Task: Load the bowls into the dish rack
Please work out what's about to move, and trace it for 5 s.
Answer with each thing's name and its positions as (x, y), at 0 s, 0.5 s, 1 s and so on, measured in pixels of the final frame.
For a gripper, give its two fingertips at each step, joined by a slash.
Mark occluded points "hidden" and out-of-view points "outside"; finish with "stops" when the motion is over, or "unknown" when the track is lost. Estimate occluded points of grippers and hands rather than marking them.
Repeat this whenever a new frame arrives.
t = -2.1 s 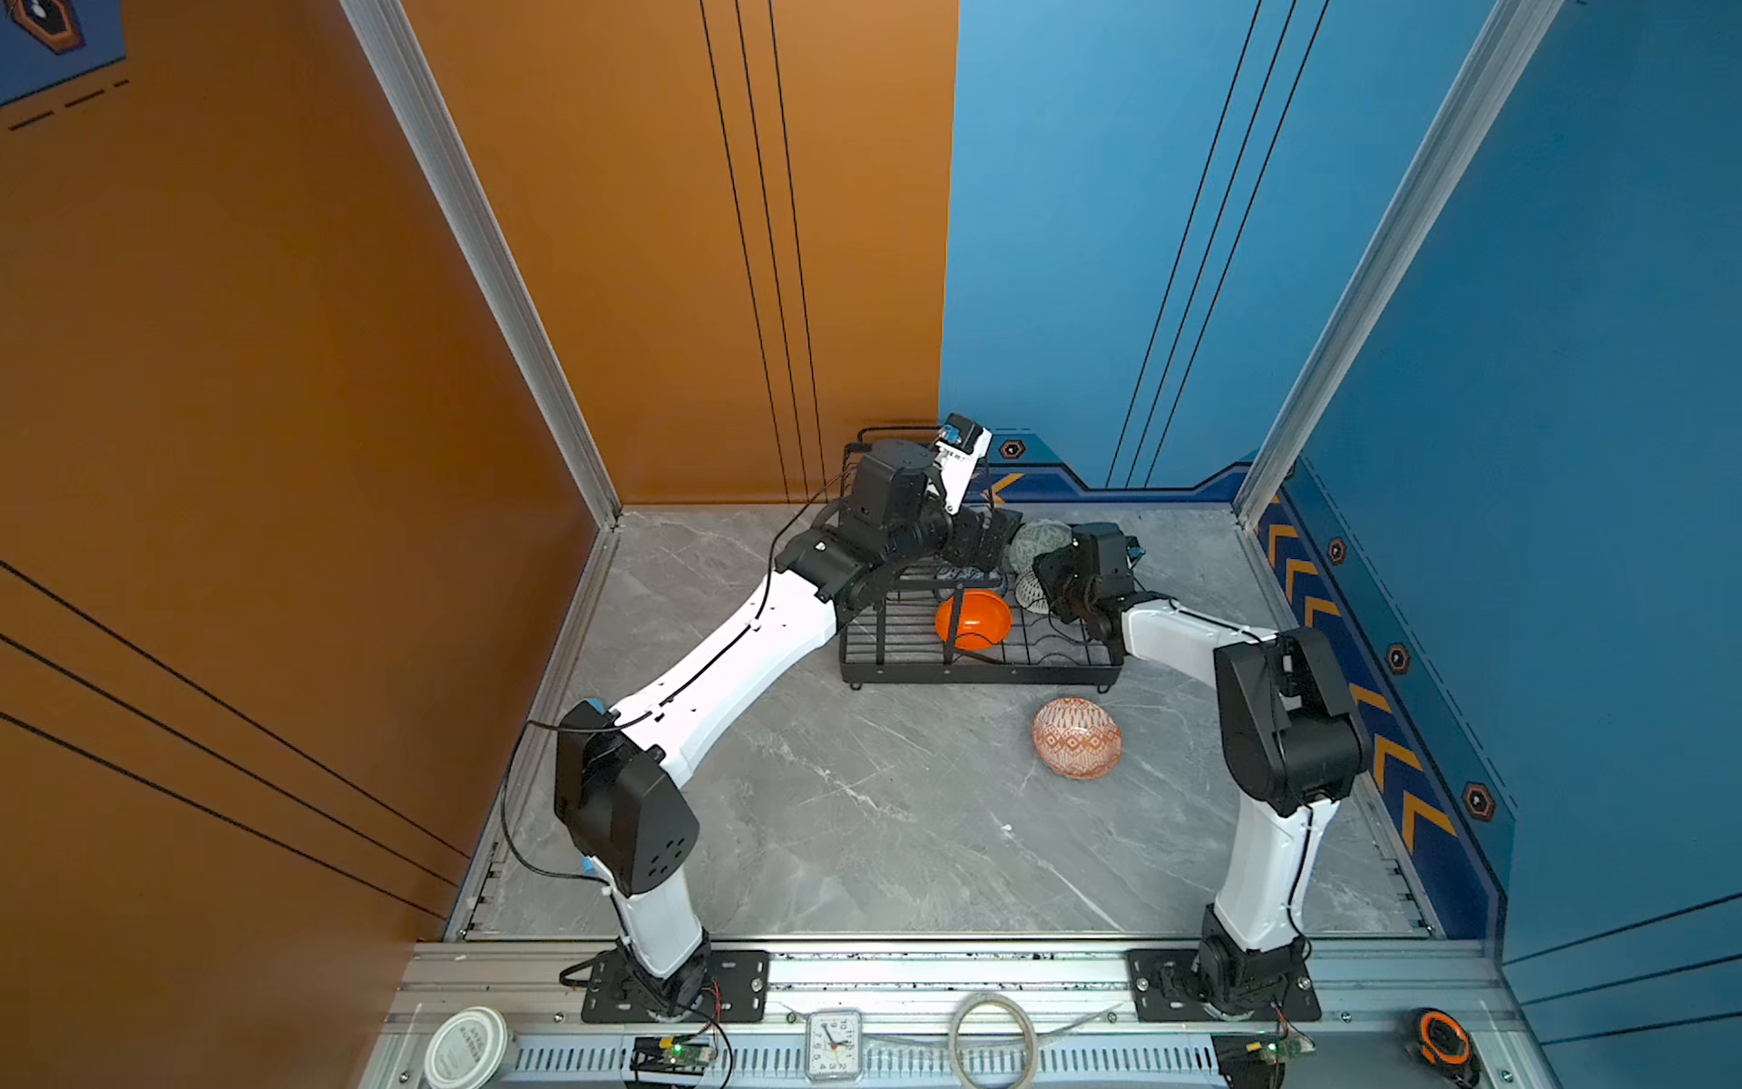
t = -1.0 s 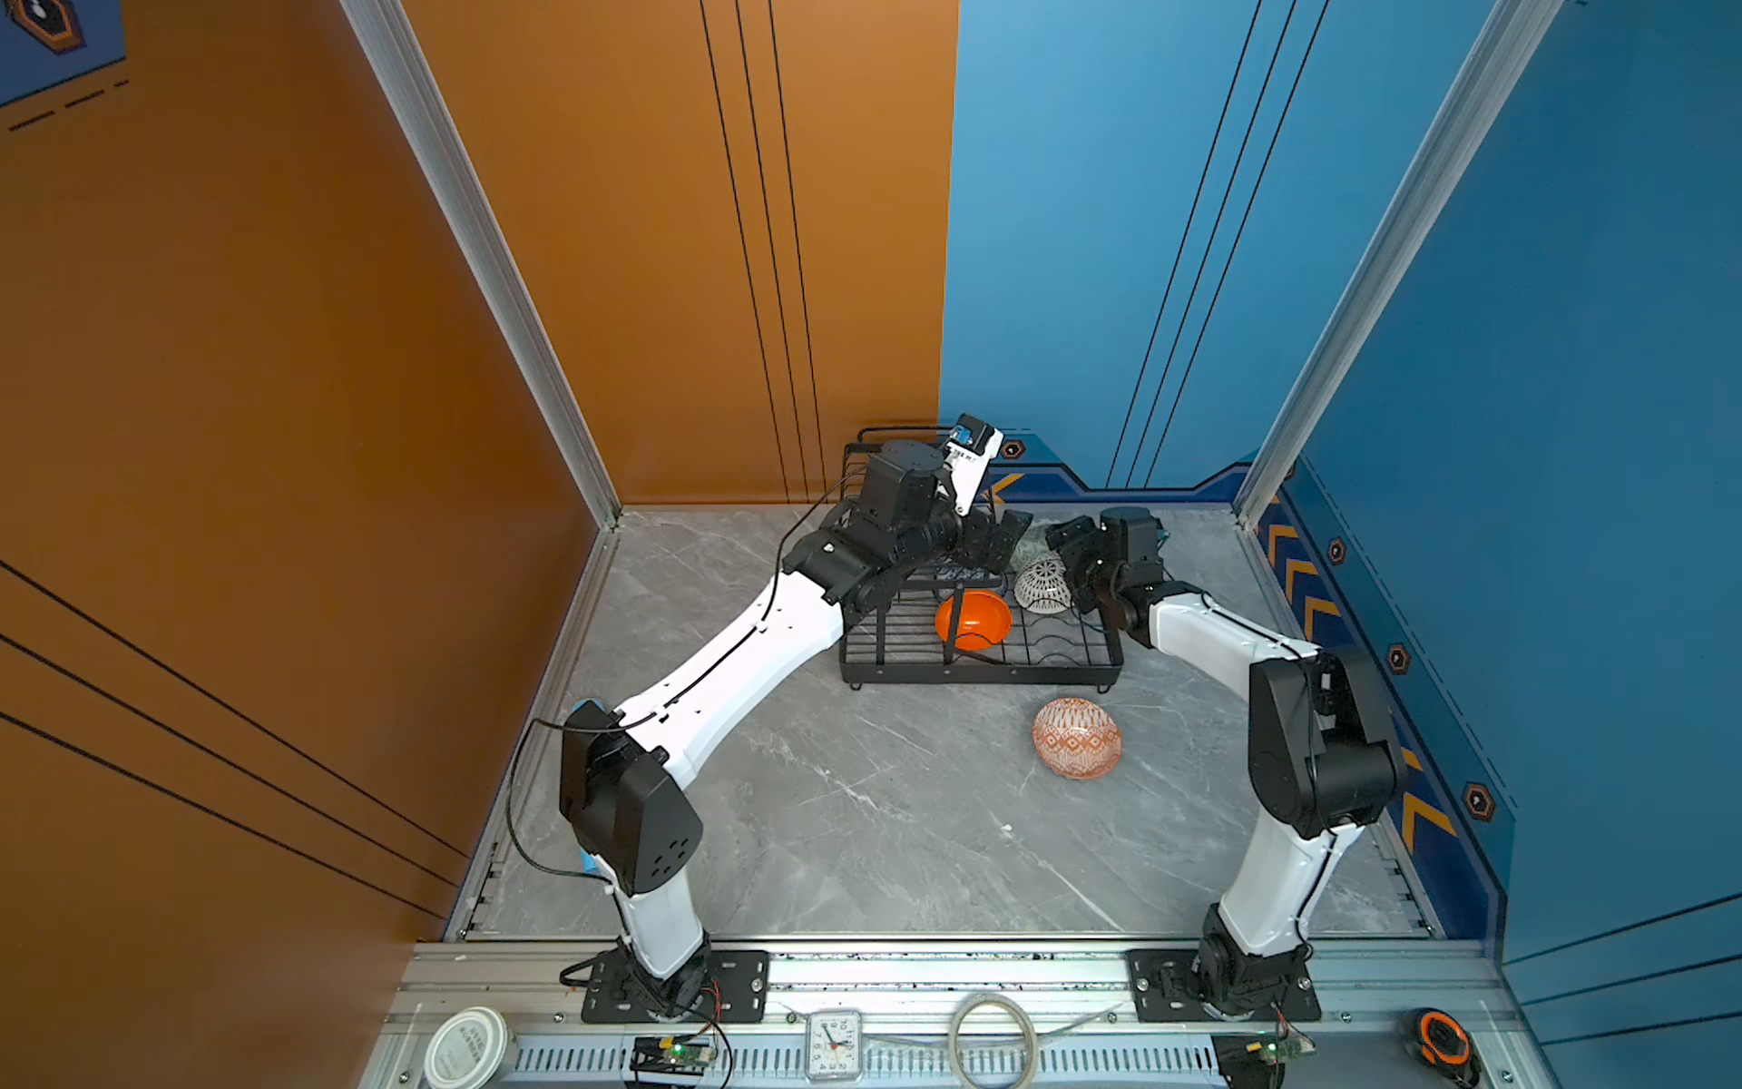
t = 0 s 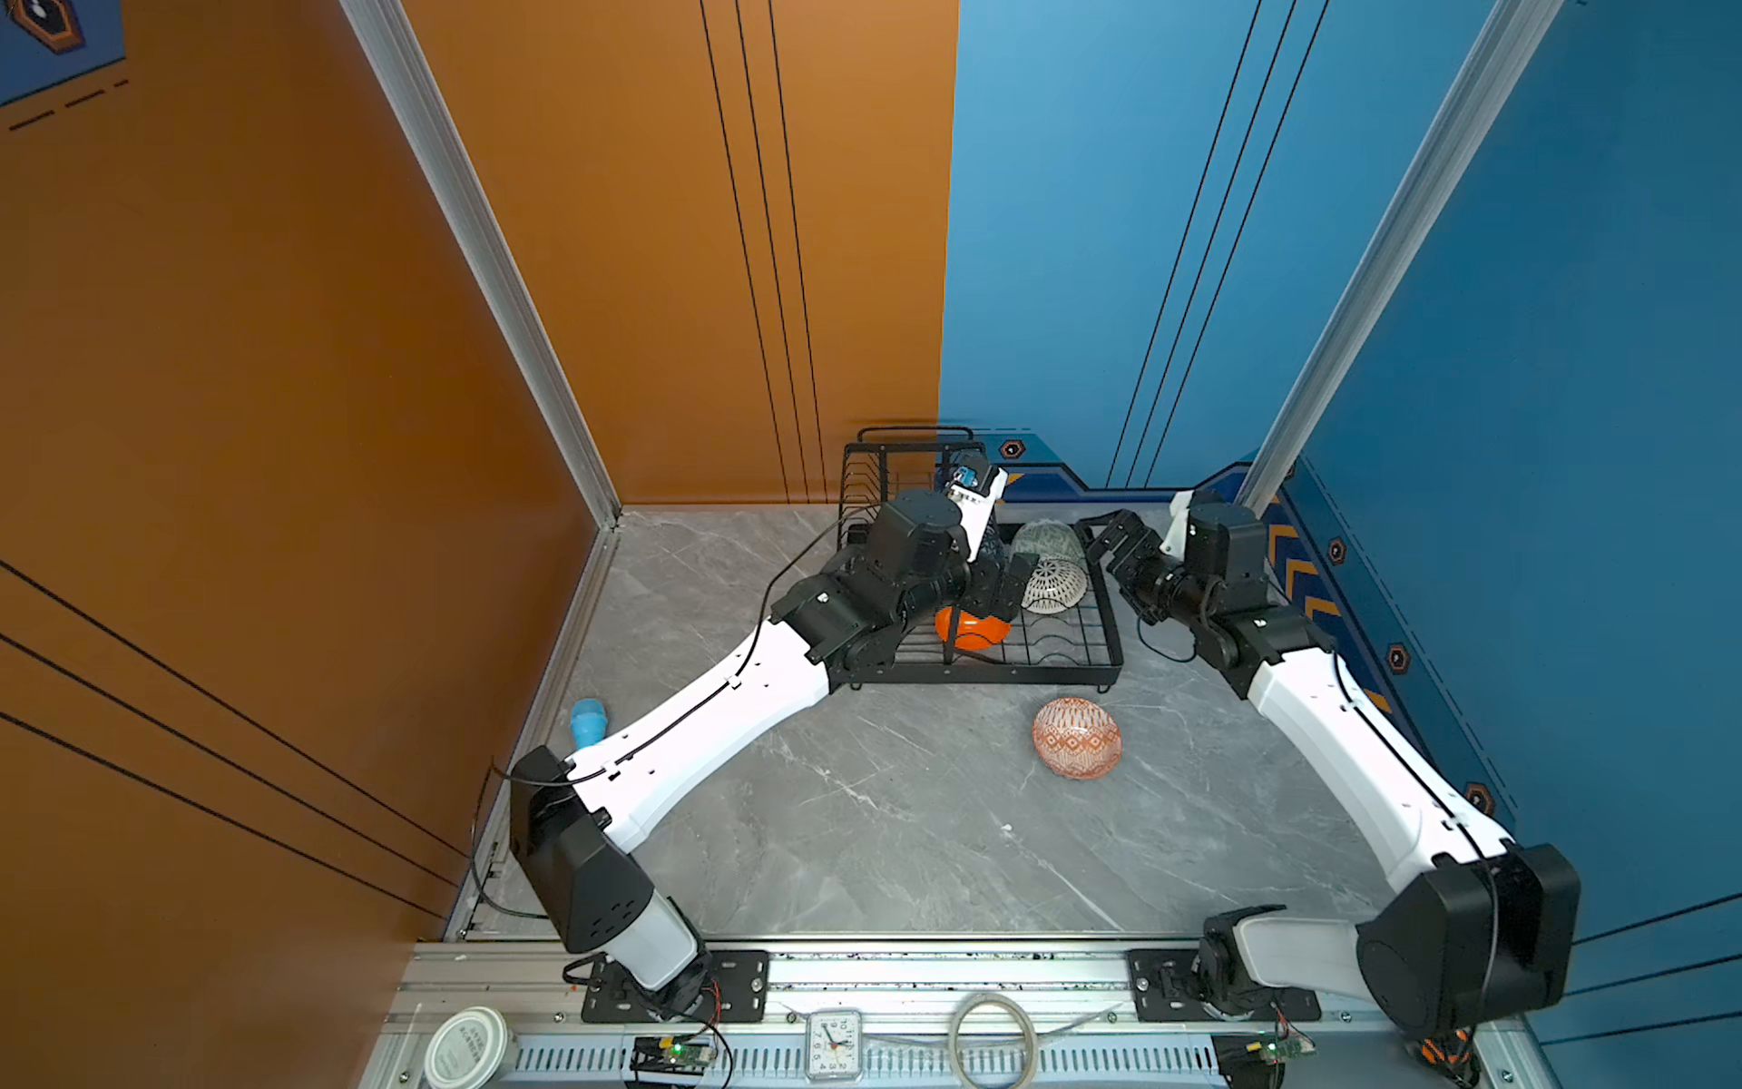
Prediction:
red patterned bowl: (1075, 735) (1075, 735) (1075, 735) (1075, 735) (1075, 737) (1075, 742) (1071, 741) (1064, 727) (1100, 618) (1094, 553) (1056, 495)
robot's left gripper: (966, 528)/(1037, 562) (929, 666)/(1007, 682) (954, 740)/(1025, 726) (995, 767)/(1051, 738) (1023, 762)/(1062, 740) (1023, 768)/(1045, 757) (1031, 759)/(1036, 757) (1021, 737)/(1025, 736) (1055, 625)/(1060, 624) (1050, 551)/(1056, 551) (1000, 489)/(1006, 489)
robot's right gripper: (1077, 526)/(1116, 571) (1114, 617)/(1160, 659) (1129, 662)/(1177, 705) (1128, 680)/(1177, 723) (1137, 693)/(1188, 736) (1154, 690)/(1205, 736) (1153, 691)/(1205, 739) (1154, 674)/(1200, 729) (1178, 538)/(1205, 606) (1191, 430)/(1191, 507) (1100, 416)/(1100, 486)

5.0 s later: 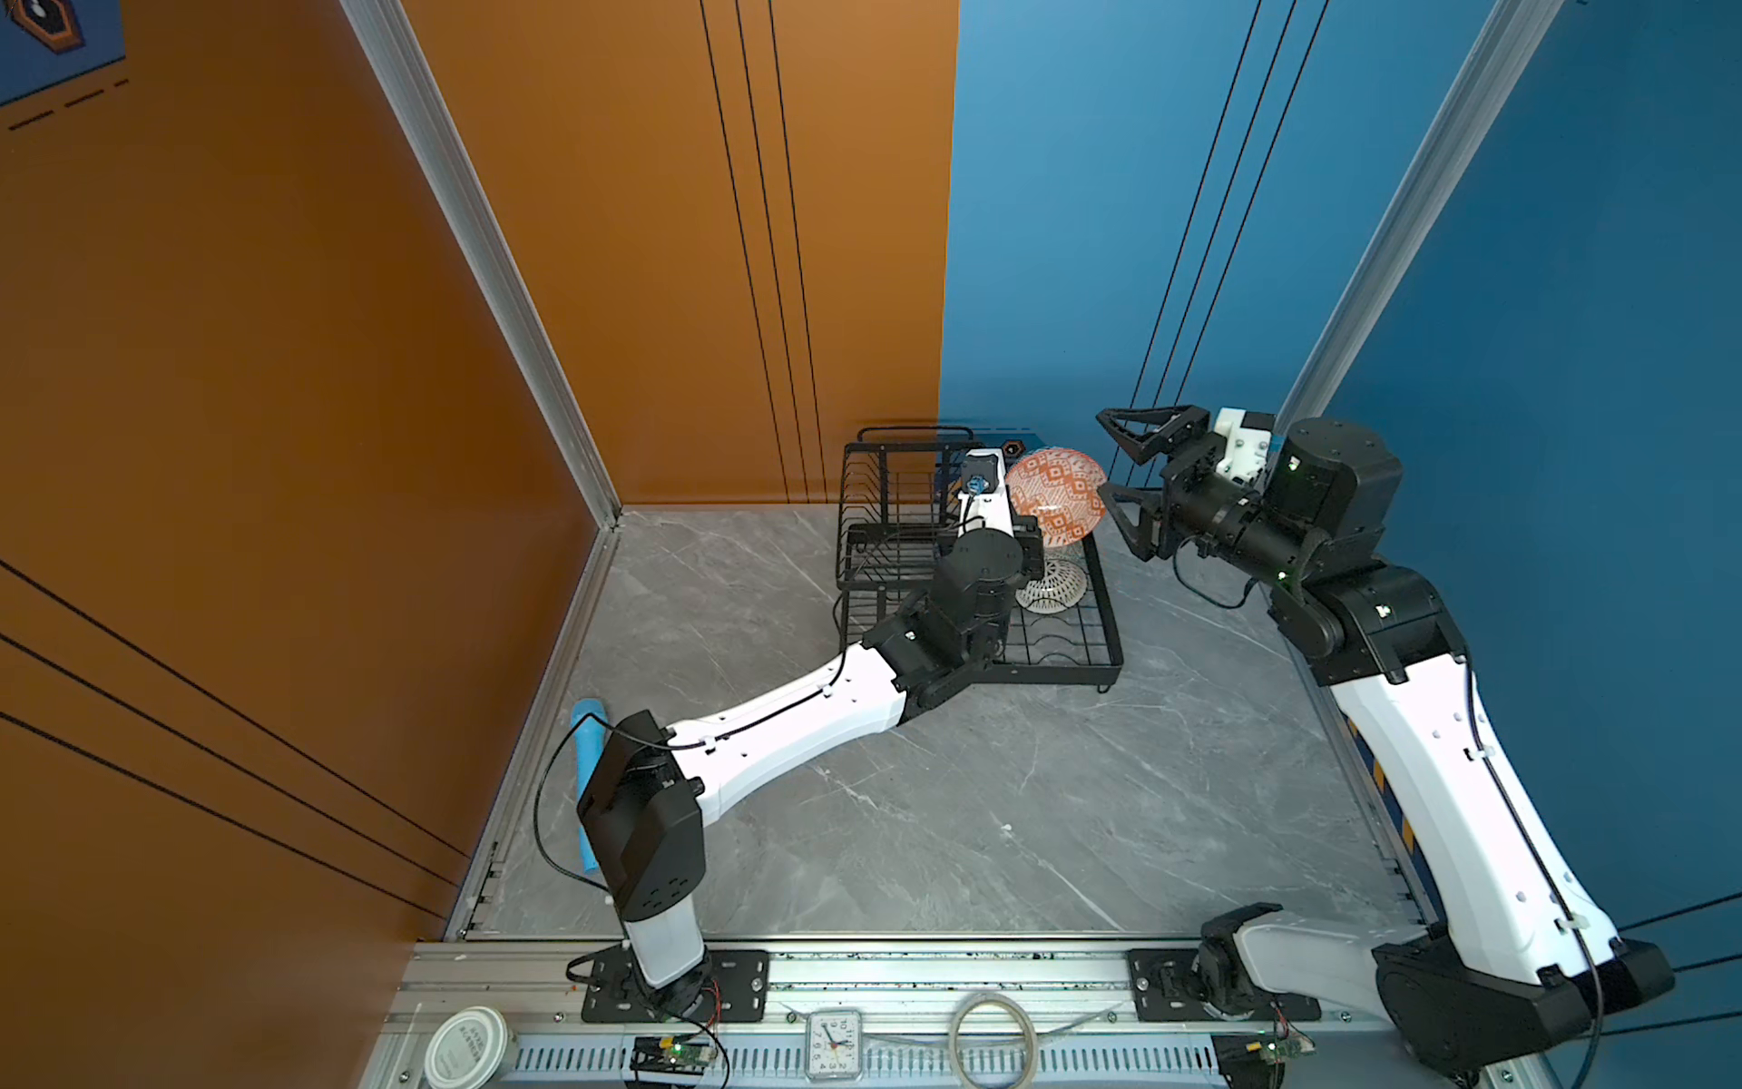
red patterned bowl: (1056, 495) (1037, 474) (1032, 477) (1032, 479) (1034, 482) (1056, 490) (1083, 493) (1091, 521) (1094, 555) (1078, 583) (1062, 618)
robot's left gripper: (1000, 489)/(1006, 489) (977, 471)/(983, 471) (981, 473)/(987, 474) (985, 480)/(990, 480) (983, 482)/(1010, 483) (959, 483)/(1031, 487) (942, 491)/(1031, 504) (948, 498)/(1026, 527) (973, 500)/(1047, 534) (982, 485)/(1054, 517) (986, 492)/(1056, 524)
robot's right gripper: (1100, 416)/(1100, 486) (1056, 420)/(1057, 479) (1043, 423)/(1042, 455) (1038, 434)/(1036, 442) (1039, 437)/(1039, 442) (1053, 453)/(1053, 458) (1095, 447)/(1094, 452) (1100, 480)/(1100, 484) (1102, 520)/(1102, 524) (1080, 548)/(1081, 552) (1062, 584)/(1063, 588)

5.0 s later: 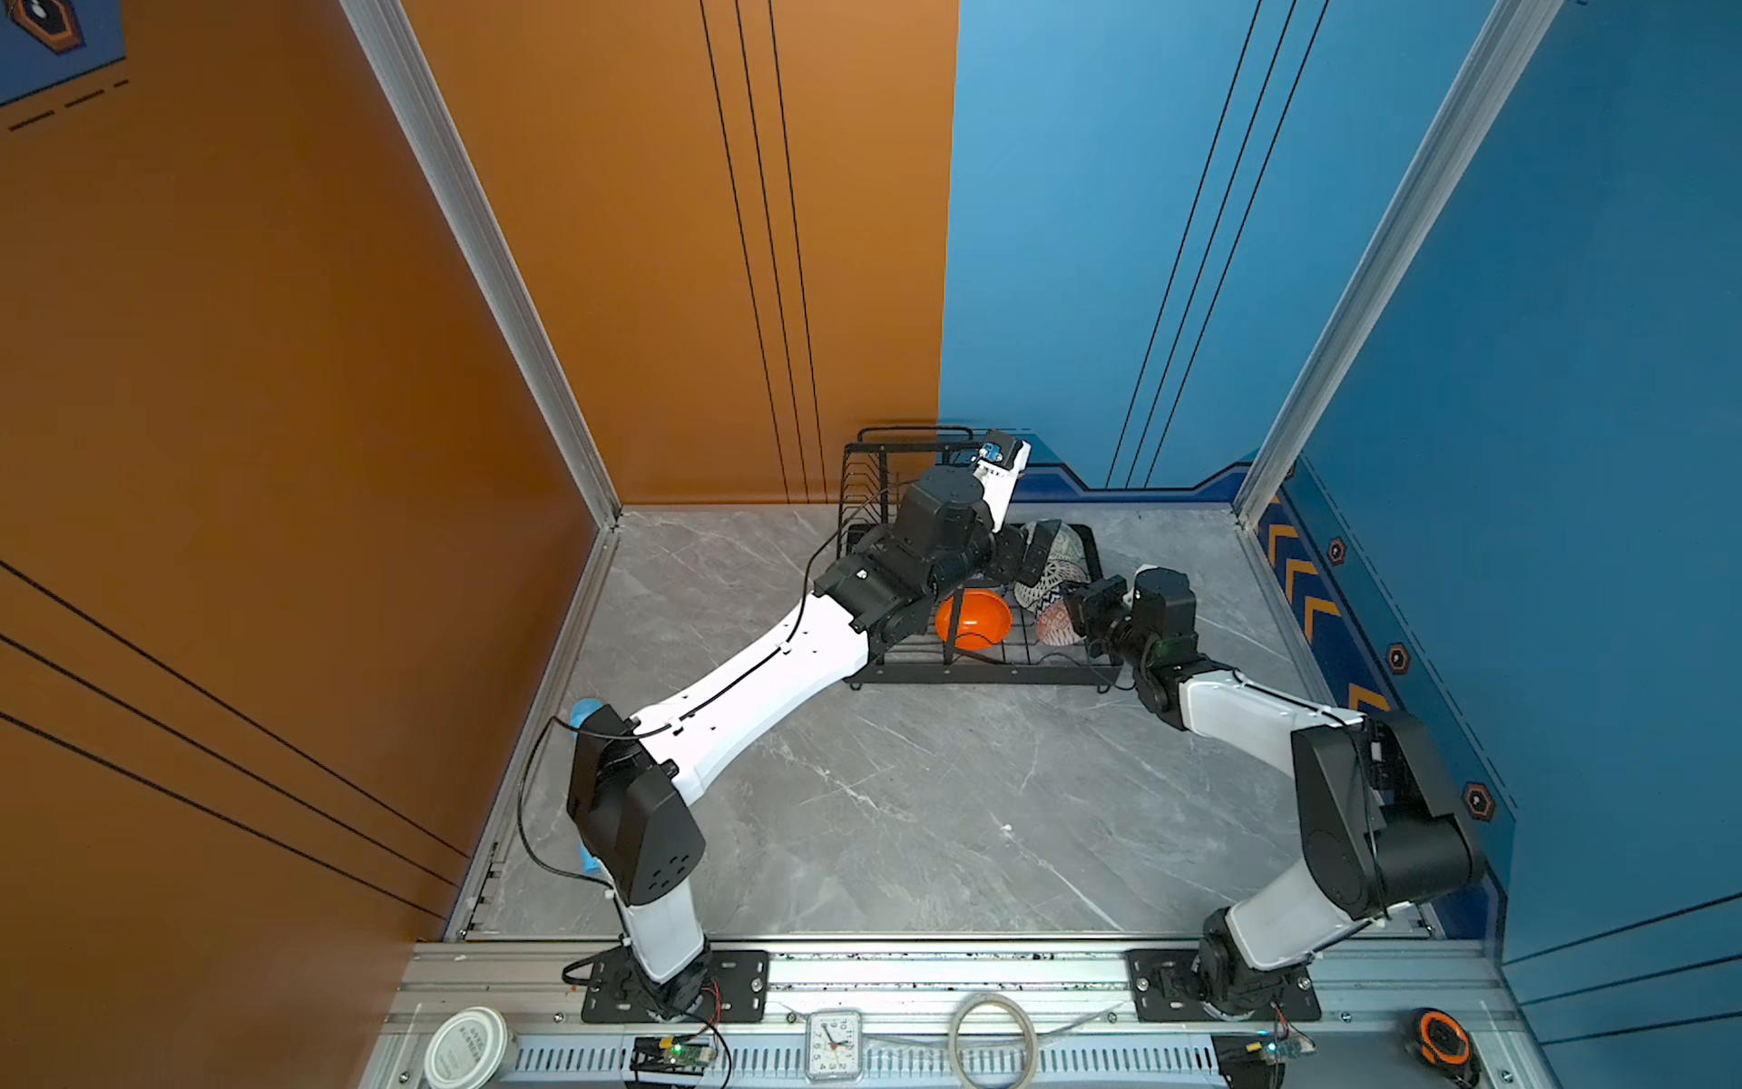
robot's right gripper: (1062, 584)/(1063, 588) (1052, 580)/(1052, 583) (1047, 582)/(1047, 585) (1046, 591)/(1046, 594) (1047, 595)/(1048, 598) (1043, 593)/(1044, 597) (1040, 598)/(1042, 607) (1036, 601)/(1039, 613) (1033, 601)/(1038, 618) (1037, 600)/(1044, 621) (1049, 590)/(1057, 611)

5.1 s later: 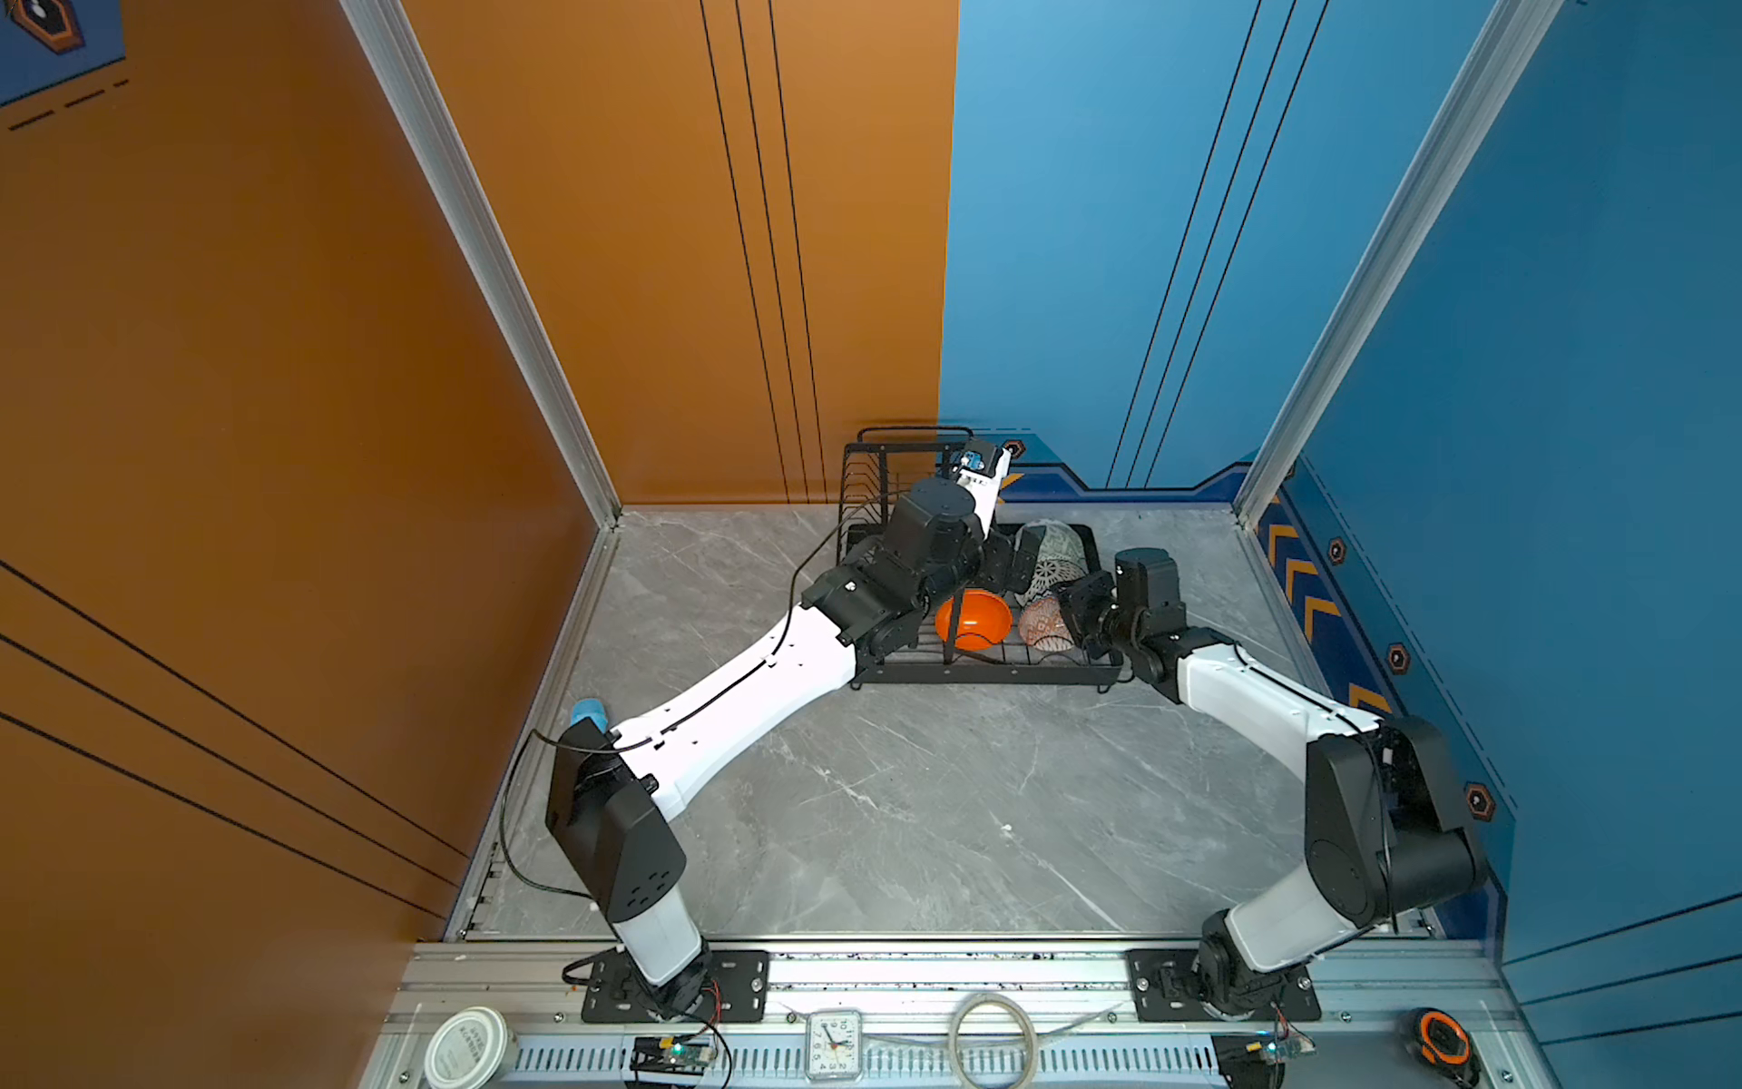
robot's left gripper: (972, 505)/(1044, 533) (943, 500)/(1017, 524) (799, 488)/(878, 496) (642, 564)/(717, 541) (630, 650)/(699, 634) (637, 671)/(703, 654) (643, 663)/(710, 648) (660, 658)/(726, 648) (671, 663)/(737, 657) (687, 652)/(752, 651) (687, 652)/(752, 652)
robot's right gripper: (1053, 586)/(1062, 609) (1075, 579)/(1085, 608) (1099, 564)/(1120, 618) (1156, 581)/(1177, 644) (1218, 649)/(1252, 714) (1200, 652)/(1265, 689) (1157, 642)/(1224, 662) (1131, 655)/(1198, 664) stops

